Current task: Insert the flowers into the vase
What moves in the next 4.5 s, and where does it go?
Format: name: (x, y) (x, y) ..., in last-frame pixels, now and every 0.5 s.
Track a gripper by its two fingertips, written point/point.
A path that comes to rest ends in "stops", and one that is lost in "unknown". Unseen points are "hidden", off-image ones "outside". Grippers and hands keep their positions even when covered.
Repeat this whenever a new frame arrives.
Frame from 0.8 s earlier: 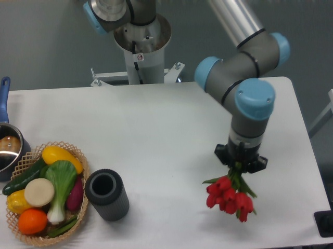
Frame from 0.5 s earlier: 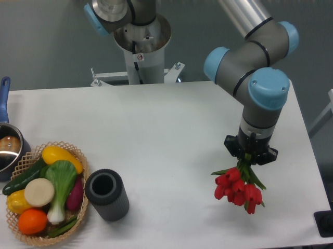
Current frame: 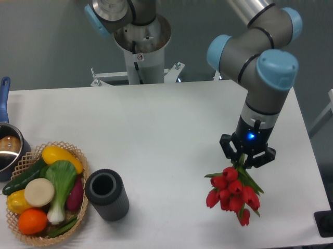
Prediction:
red tulip bouquet: (235, 190) (217, 193) (168, 172) (111, 147) (92, 151) (94, 160) (96, 173) (97, 187) stops
gripper: (279, 130)/(279, 130) (278, 141)/(278, 141) (248, 126)/(248, 126) (198, 124)/(197, 123) (181, 132)/(179, 129) (173, 139)/(170, 136) (177, 156)/(163, 138) (191, 159)/(170, 136) (219, 154)/(194, 135) (271, 136)/(242, 127)

